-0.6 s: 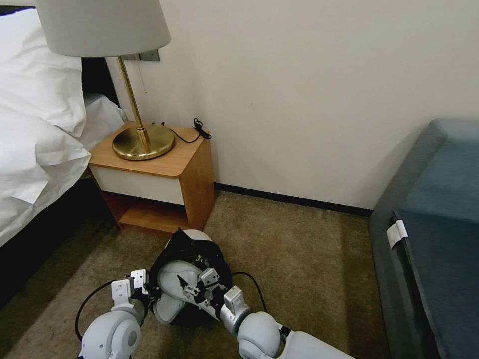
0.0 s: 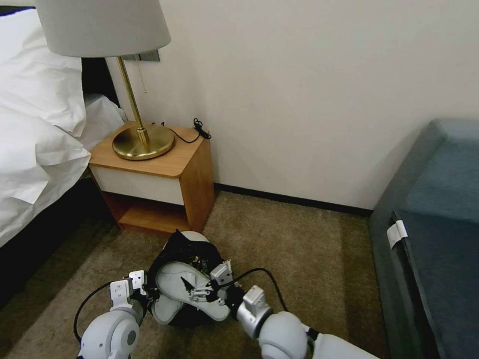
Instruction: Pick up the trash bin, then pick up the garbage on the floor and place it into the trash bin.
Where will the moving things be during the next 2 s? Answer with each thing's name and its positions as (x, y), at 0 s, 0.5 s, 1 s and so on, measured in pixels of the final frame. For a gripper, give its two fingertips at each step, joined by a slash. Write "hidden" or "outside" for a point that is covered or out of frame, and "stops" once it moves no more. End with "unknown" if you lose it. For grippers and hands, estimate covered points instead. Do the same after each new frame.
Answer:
trash bin with black liner: (189, 280) (183, 278) (183, 276) (187, 273) (190, 270)
robot's left gripper: (154, 284)/(154, 284) (146, 284)/(146, 284) (146, 281)/(146, 281) (151, 277)/(151, 277) (152, 274)/(152, 274)
robot's right gripper: (211, 255)/(183, 278) (237, 232)/(207, 254) (303, 215)/(272, 221) (337, 237)/(303, 236) (338, 239)/(304, 236)

